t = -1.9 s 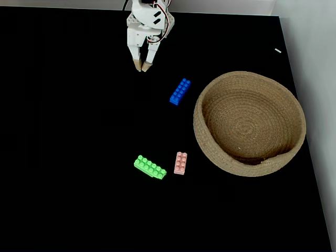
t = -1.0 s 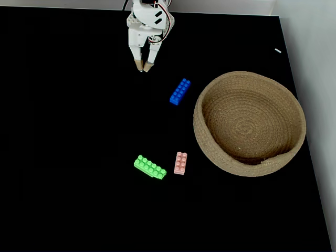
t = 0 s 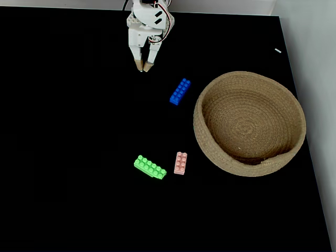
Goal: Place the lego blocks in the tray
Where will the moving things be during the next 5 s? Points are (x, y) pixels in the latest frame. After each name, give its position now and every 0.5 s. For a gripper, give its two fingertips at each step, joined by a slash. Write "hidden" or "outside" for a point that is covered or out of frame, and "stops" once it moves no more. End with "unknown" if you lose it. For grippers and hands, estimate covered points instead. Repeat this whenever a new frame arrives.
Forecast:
blue lego block: (180, 92) (180, 92) (180, 92) (180, 92) (180, 92) (180, 92) (180, 92) (179, 92) (171, 81) (191, 82) (224, 112)
white robot gripper: (141, 71)/(145, 71) (141, 72)/(145, 72) (143, 72)/(151, 74) (150, 71)/(167, 76) (158, 74)/(180, 81) (163, 79)/(186, 88) (165, 84)/(187, 94) (169, 90)/(185, 98) (164, 82)/(177, 89) (183, 85)/(199, 88) (217, 99)/(246, 96)

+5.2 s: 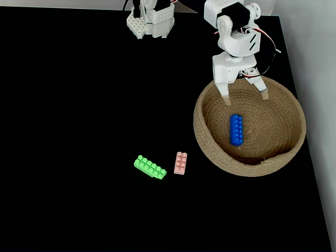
white robot gripper: (228, 104)/(266, 99) (168, 117)/(200, 121) (145, 140)/(174, 145) (136, 146)/(165, 148) (129, 148)/(158, 146) (131, 155)/(158, 150) (134, 163)/(157, 153) (134, 166)/(157, 155) (135, 167)/(156, 157) (135, 172)/(156, 161) (134, 174)/(154, 166)

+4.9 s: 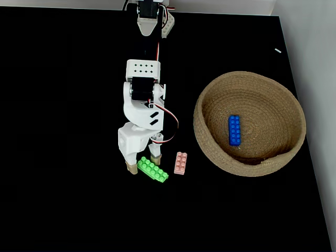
green lego block: (152, 170) (146, 175) (159, 166) (215, 124) (238, 105) (245, 102) stops
white robot gripper: (134, 173)/(156, 165) (135, 174)/(150, 170) (149, 165)/(164, 161) (204, 125)/(219, 120) (229, 100)/(250, 90) (212, 102)/(244, 89) (161, 131)/(192, 135) (161, 145)/(188, 153) (169, 149)/(195, 157) (172, 152)/(198, 160) (167, 155)/(191, 163)

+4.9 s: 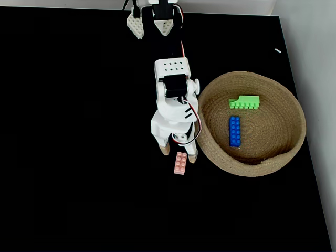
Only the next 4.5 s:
pink lego block: (181, 163) (179, 163) (176, 156) (196, 133) (236, 106) (248, 112) (261, 118) stops
white robot gripper: (167, 154)/(192, 162) (167, 158)/(187, 165) (167, 153)/(184, 159) (189, 132)/(204, 133) (208, 101)/(223, 99) (173, 94)/(183, 92) (139, 86)/(144, 86) (139, 76)/(144, 76) (139, 70)/(144, 70) (139, 69)/(143, 70)

